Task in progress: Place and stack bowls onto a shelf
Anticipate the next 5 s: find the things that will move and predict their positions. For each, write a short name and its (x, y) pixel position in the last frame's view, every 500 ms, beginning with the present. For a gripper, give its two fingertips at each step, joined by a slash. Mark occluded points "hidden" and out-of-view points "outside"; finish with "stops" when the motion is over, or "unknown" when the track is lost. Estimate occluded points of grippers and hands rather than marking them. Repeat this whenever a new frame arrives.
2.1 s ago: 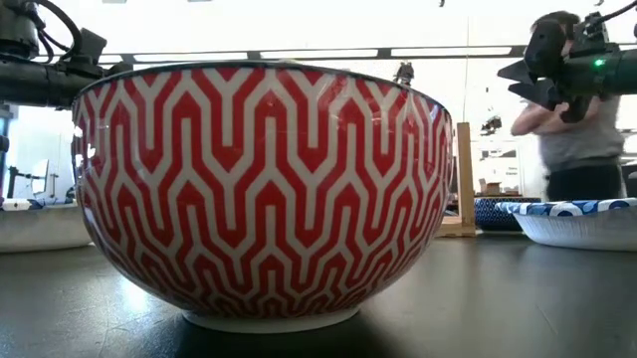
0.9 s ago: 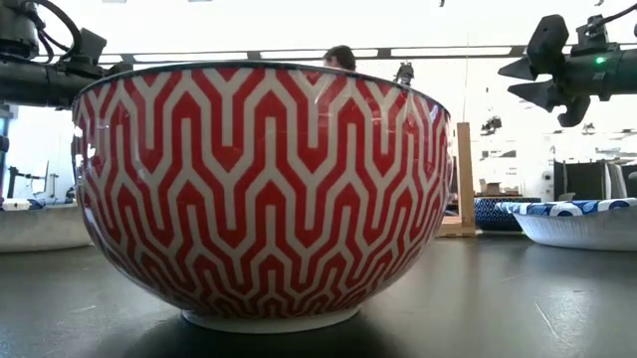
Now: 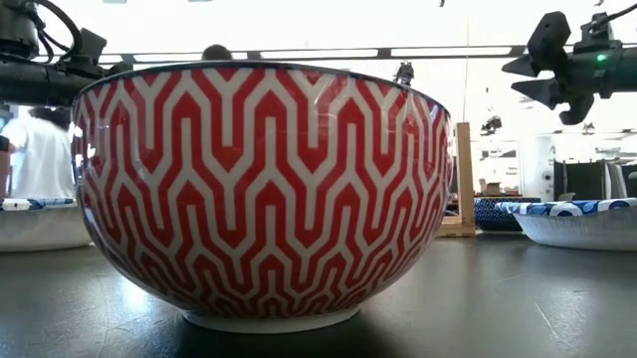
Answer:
right gripper: (501, 69)/(511, 86) (498, 59)/(510, 76) (501, 82)/(516, 93) (503, 106)/(520, 113) (498, 136)/(512, 142) (493, 165)/(505, 170) (505, 176)/(512, 181) (505, 179)/(517, 181) (505, 182)/(522, 182) (507, 196)/(527, 195) (508, 202)/(525, 201)

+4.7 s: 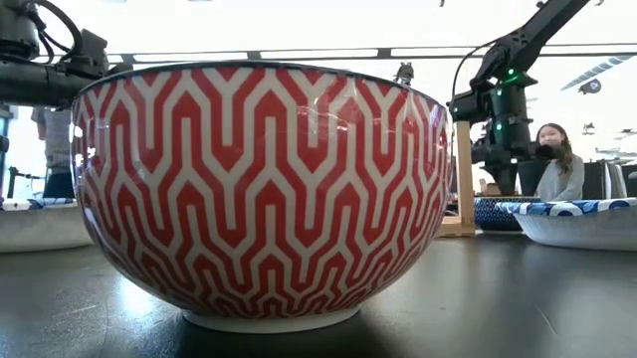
dark blue patterned bowl: (502, 215) (496, 213) (491, 212) (482, 190) (463, 173) (445, 161) (403, 120) hidden hidden hidden hidden
right gripper: (508, 203)/(529, 202) (508, 201)/(523, 200) (508, 199)/(518, 198) (500, 179)/(505, 178) (485, 167)/(489, 166) (469, 154)/(474, 154) (424, 121)/(429, 123) (392, 115)/(397, 118) (394, 145)/(399, 147) (394, 162)/(399, 163) (393, 170)/(398, 171)

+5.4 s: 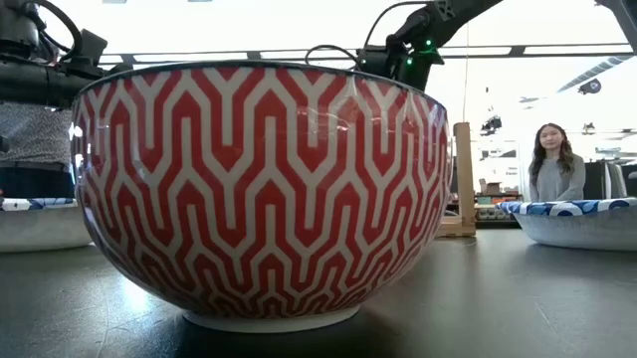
right gripper: (392, 177)/(397, 177) (389, 187)/(395, 187) (385, 198)/(393, 198) (381, 192)/(391, 193) (377, 176)/(389, 177) (373, 166)/(387, 168) (369, 165)/(385, 168) (365, 164)/(383, 167) (357, 186)/(377, 190) (356, 204)/(373, 208) (360, 217)/(370, 219)

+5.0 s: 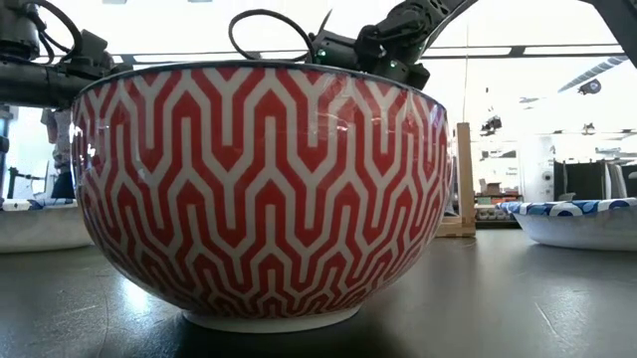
right gripper: (360, 217)/(370, 219) (359, 210)/(367, 212) (368, 201)/(375, 203) (380, 192)/(386, 193) (392, 183)/(397, 183) (391, 181)/(398, 182) (389, 180)/(399, 181) (383, 174)/(397, 175) (371, 162)/(390, 163) (358, 149)/(383, 151) (347, 139)/(380, 140)

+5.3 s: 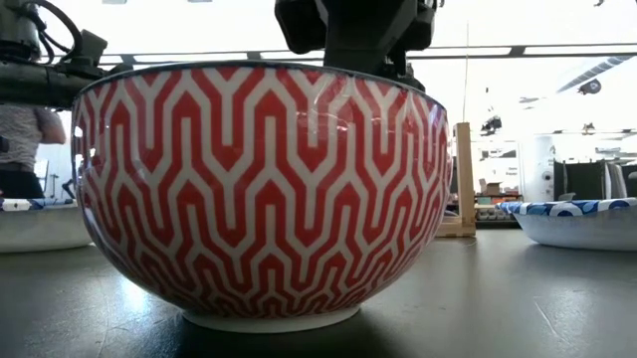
red and white patterned bowl: (262, 191) (261, 191) (259, 192) (273, 149) (288, 107) (311, 107) (341, 137) (370, 167) (383, 181) stops
right gripper: (340, 134)/(380, 134) (361, 156)/(401, 154) (373, 189)/(388, 187) (374, 143)/(387, 142) (376, 98)/(386, 97) (379, 98)/(388, 97) (384, 128)/(391, 127) (389, 158)/(395, 157) (392, 171)/(399, 170) (390, 163)/(398, 162) (387, 150)/(396, 151)

